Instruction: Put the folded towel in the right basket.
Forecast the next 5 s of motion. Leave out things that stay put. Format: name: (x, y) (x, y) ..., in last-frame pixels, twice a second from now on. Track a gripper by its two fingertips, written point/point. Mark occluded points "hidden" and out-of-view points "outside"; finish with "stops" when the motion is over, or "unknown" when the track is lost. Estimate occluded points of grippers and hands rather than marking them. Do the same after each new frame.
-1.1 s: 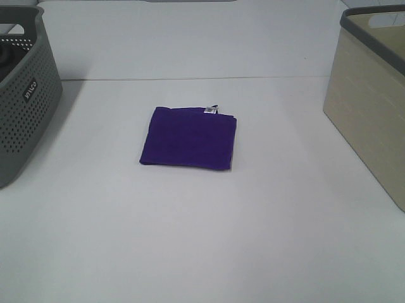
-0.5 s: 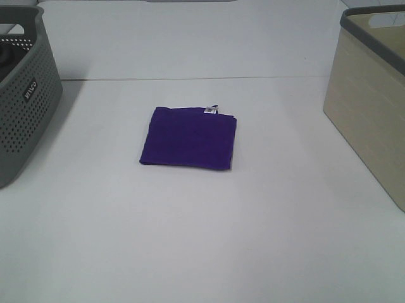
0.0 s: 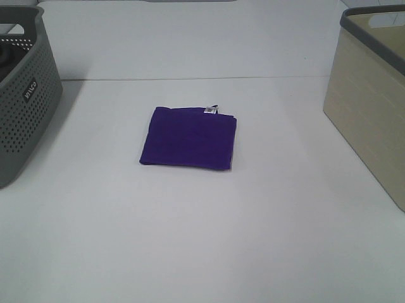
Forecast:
black robot gripper: outside outside outside outside outside outside outside (324, 84)/(366, 105) (229, 95)/(277, 115) (218, 106)/(262, 125) (207, 116)/(246, 135)

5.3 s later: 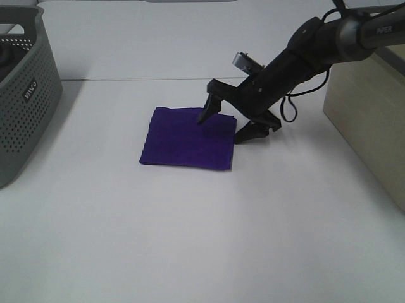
folded purple towel: (189, 138) (154, 139) (163, 140) (241, 27) hidden hidden hidden hidden hidden hidden hidden
black robot gripper: (199, 123)/(236, 142) (168, 143)/(173, 143) (177, 136)/(182, 136) (242, 4)/(247, 4) outside outside (385, 9)/(404, 16) outside outside outside outside

